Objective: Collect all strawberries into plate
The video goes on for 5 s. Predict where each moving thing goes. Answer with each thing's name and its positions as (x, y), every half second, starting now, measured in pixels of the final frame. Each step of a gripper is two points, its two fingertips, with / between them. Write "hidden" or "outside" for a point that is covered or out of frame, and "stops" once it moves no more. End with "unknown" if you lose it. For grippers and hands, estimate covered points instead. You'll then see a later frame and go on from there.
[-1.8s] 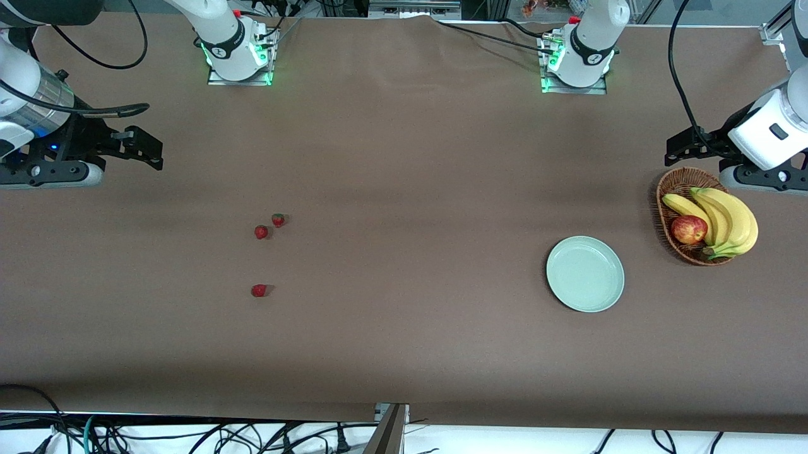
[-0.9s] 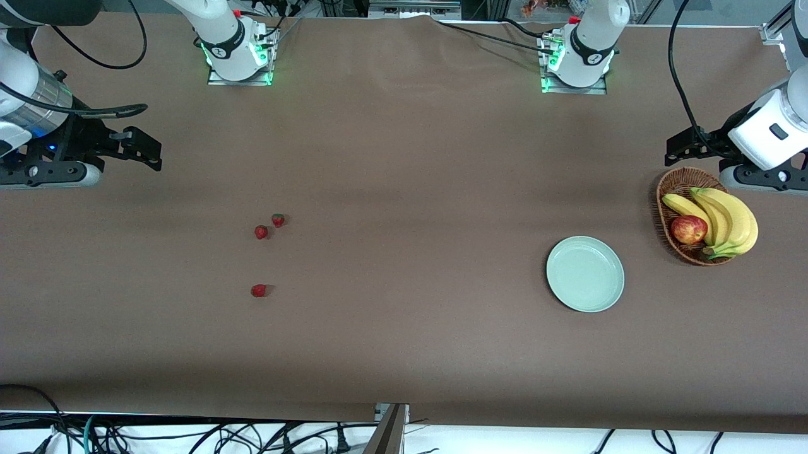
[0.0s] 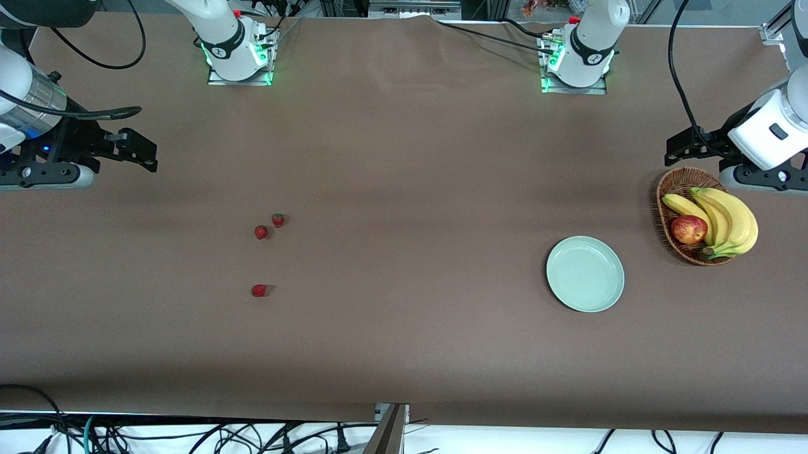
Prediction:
robot's right gripper: (101, 169)/(153, 168) (107, 167)/(160, 159) (127, 173)/(177, 163) (130, 175)/(178, 167) (155, 193)/(199, 186) (200, 227)/(237, 222) (224, 234)/(257, 234) (238, 234)/(268, 235) (251, 232)/(274, 233) (255, 233)/(272, 233) (258, 234)/(269, 235)

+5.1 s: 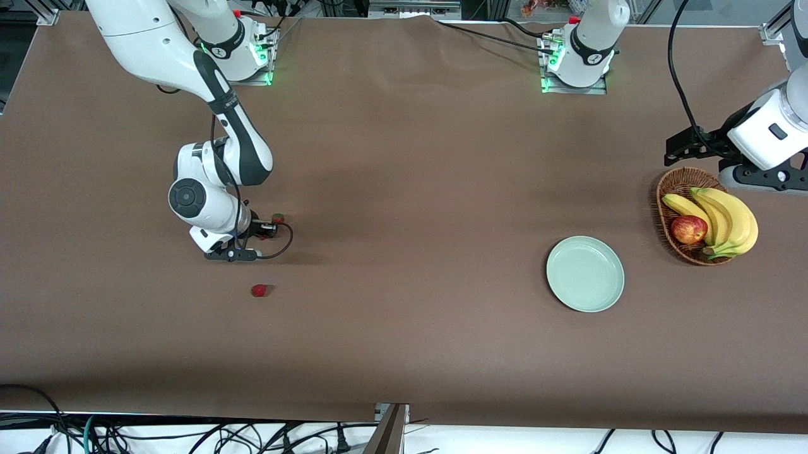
red strawberry: (261, 232) hidden hidden (457, 211) (463, 232) (469, 243) (470, 245) (470, 245) hidden hidden hidden
robot's left gripper: (666, 160)/(715, 165) (666, 160)/(715, 165) (666, 160)/(715, 165) (666, 160)/(715, 165) (664, 160)/(713, 165) (614, 169)/(658, 178) (541, 211)/(582, 220) (488, 231)/(524, 243) (470, 240)/(502, 252) (458, 233)/(488, 245) (461, 238)/(482, 246)
robot's right gripper: (258, 235)/(269, 235) (262, 236)/(275, 237) (338, 218)/(350, 221) (441, 213)/(451, 218) (449, 214)/(467, 224) (408, 230)/(436, 243) (322, 247)/(357, 252) (269, 235)/(303, 237) (254, 219)/(285, 221) (257, 220)/(282, 222) (262, 220)/(284, 222)

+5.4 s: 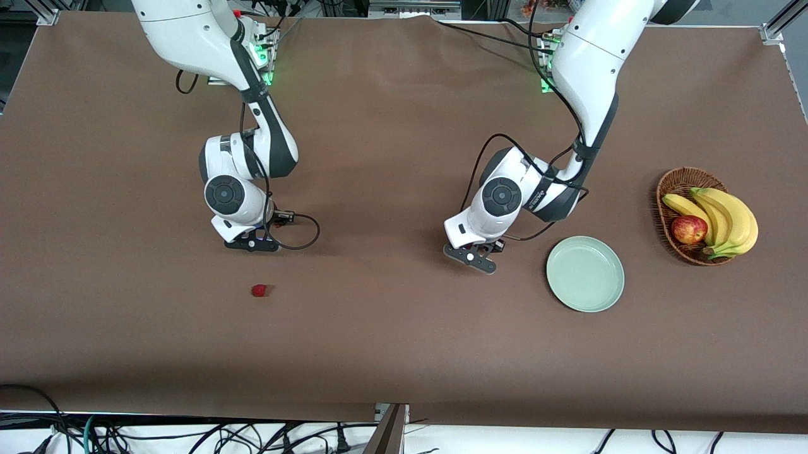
red strawberry: hidden hidden hidden (369, 211) (419, 214) (446, 221) hidden (451, 224) hidden hidden hidden
robot's left gripper: (465, 240)/(476, 245) (491, 233)/(502, 239) (558, 242)/(567, 251) (584, 248)/(592, 259) (579, 240)/(598, 270) (574, 239)/(593, 269) (553, 233)/(576, 262) (485, 220)/(519, 229) (438, 220)/(471, 217) (438, 225)/(465, 222) (441, 223)/(459, 221)
robot's right gripper: (265, 220)/(282, 221) (269, 220)/(280, 221) (289, 220)/(300, 221) (355, 210)/(366, 213) (415, 213)/(426, 217) (442, 216)/(452, 221) (386, 230)/(418, 242) (287, 258)/(324, 260) (249, 283)/(283, 283) (245, 295)/(278, 292) (244, 294)/(270, 292)

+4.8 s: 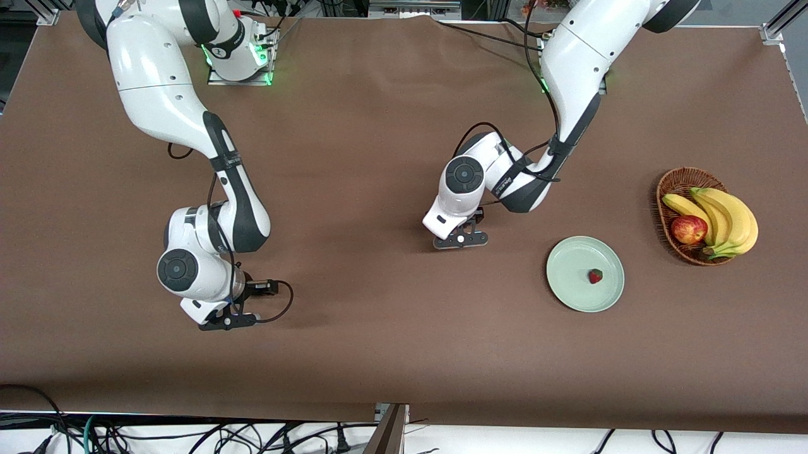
robot's left gripper: (438, 224)/(462, 221) (443, 222)/(454, 221) (466, 222)/(478, 222) (531, 223)/(542, 227) (573, 243)/(582, 251) (575, 247)/(590, 265) (553, 237)/(575, 264) (487, 225)/(521, 234) (434, 224)/(466, 219) (431, 235)/(463, 230) (431, 232)/(455, 229)
robot's right gripper: (241, 296)/(270, 293) (252, 294)/(266, 292) (266, 290)/(279, 289) (321, 271)/(334, 273) (403, 245)/(415, 249) (436, 231)/(449, 237) (386, 241)/(417, 257) (274, 236)/(311, 250) (163, 168)/(209, 171) (147, 153)/(194, 152) (123, 163)/(173, 161)

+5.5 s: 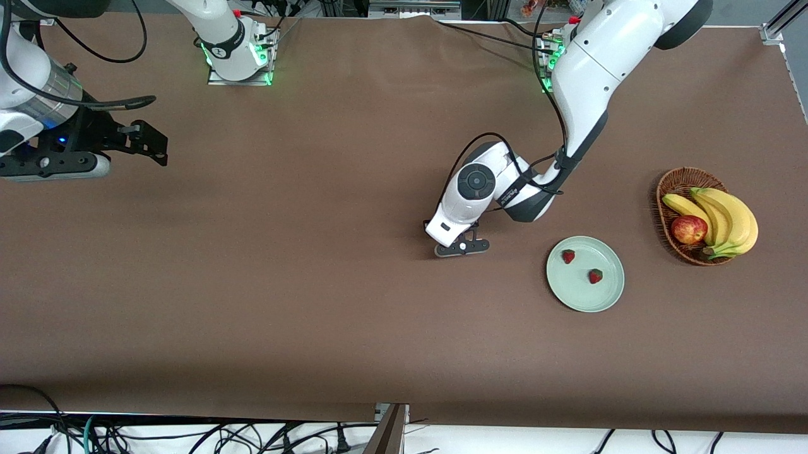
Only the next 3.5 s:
robot's left gripper: (437, 232)/(450, 231) (483, 231)/(498, 231) (546, 239)/(559, 247) (568, 248)/(587, 265) (563, 244)/(590, 270) (606, 227)/(646, 250) (668, 216)/(722, 236) (669, 194)/(721, 204)

